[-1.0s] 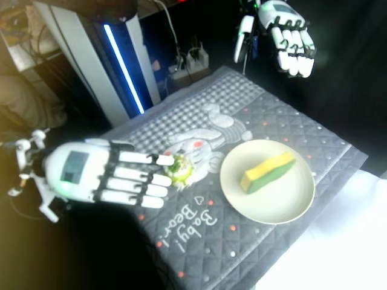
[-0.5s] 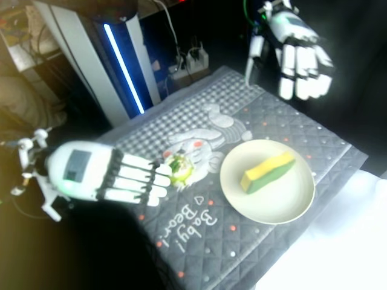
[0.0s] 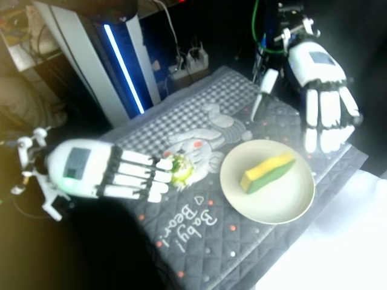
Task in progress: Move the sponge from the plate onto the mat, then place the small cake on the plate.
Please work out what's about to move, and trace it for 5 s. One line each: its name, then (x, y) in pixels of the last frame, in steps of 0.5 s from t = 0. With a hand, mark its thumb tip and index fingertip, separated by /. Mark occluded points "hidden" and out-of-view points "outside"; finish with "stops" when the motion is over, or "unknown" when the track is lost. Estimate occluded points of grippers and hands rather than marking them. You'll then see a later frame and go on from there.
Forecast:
yellow and green sponge: (268, 172) (267, 170) (265, 152) (259, 105) (242, 99) (238, 106) (236, 109) stops
left robot hand: (135, 155)/(172, 165) (137, 155)/(173, 163) (139, 155)/(174, 163) (139, 153)/(174, 161) (143, 153)/(180, 163) (160, 143)/(200, 160) (169, 147)/(203, 162) (173, 157)/(197, 167) (191, 153)/(214, 165) (247, 144)/(269, 145) (240, 151)/(258, 148)
right robot hand: (253, 120)/(310, 152) (260, 145)/(294, 180) (268, 135)/(284, 161) (260, 88)/(274, 113) (242, 83)/(251, 107) (231, 92)/(249, 118) (226, 95)/(250, 119) (223, 93)/(251, 116) (216, 90)/(247, 117) (213, 90)/(244, 117) (215, 92)/(244, 118)

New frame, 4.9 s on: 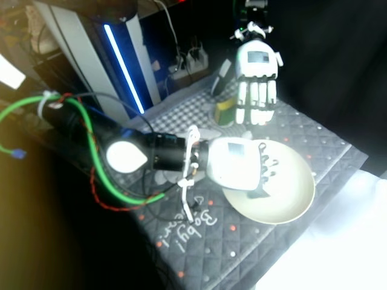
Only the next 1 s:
left robot hand: (250, 151)/(265, 147) (200, 150)/(229, 152) (149, 150)/(193, 158)
right robot hand: (213, 95)/(239, 123) (223, 83)/(260, 98) (232, 71)/(281, 72)

